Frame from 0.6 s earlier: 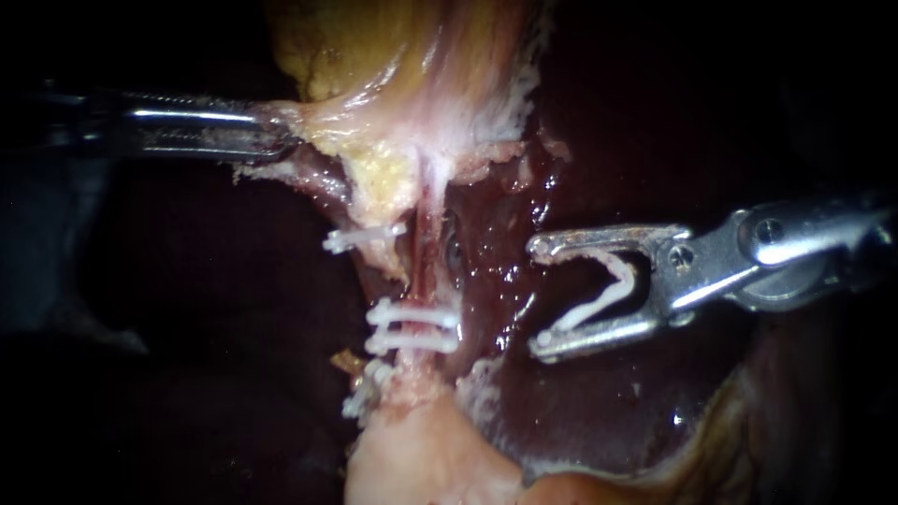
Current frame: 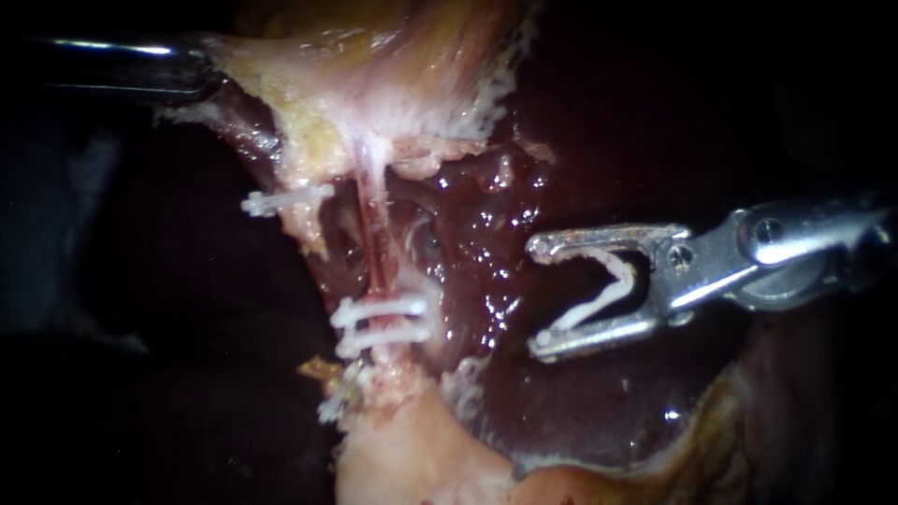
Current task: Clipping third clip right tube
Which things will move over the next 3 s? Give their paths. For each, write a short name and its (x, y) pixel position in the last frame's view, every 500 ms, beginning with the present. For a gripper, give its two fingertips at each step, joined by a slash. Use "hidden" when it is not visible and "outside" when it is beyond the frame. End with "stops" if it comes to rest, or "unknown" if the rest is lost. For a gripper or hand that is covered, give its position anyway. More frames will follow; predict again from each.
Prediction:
white surgical clip: (589, 290) (505, 259) (423, 254) (377, 251) (369, 240) hidden hidden
yellowish gallbladder: (373, 73) (376, 74) (378, 77) (381, 79) (384, 81) (388, 84) (390, 86)
left gripper: (224, 53)/(219, 87) (228, 58)/(221, 92) (233, 63)/(226, 97) stops
right gripper: (530, 245)/(532, 349) (459, 220)/(442, 307) (377, 224)/(359, 299) (320, 229)/(308, 296) (302, 217)/(297, 276) (300, 219)/(297, 257) (299, 220)/(297, 243)

